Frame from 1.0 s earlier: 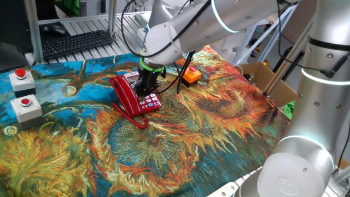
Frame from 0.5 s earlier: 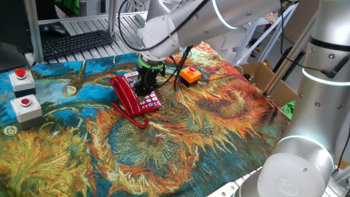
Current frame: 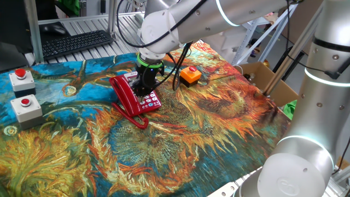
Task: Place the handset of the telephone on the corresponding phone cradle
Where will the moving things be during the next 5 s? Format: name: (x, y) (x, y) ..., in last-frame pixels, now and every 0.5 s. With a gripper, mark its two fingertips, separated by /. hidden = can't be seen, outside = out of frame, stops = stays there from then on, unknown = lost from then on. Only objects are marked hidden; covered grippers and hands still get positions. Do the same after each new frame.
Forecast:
gripper: (140, 102)/(140, 102) (140, 99)/(140, 99) (139, 99)/(139, 99) (139, 99)/(139, 99) (139, 100)/(139, 100) (143, 108)/(143, 108) (143, 112)/(143, 112) (141, 115)/(141, 115) (140, 118)/(140, 118) (137, 113)/(137, 113) (136, 110)/(136, 110)

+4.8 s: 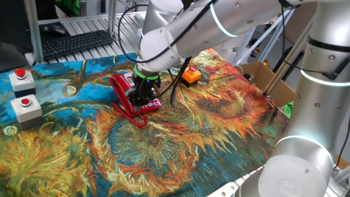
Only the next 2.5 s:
gripper: (136, 111)/(136, 111) (136, 110)/(136, 110) (139, 105)/(139, 105) (145, 100)/(149, 99) (150, 96)/(154, 95) (151, 95)/(157, 93)

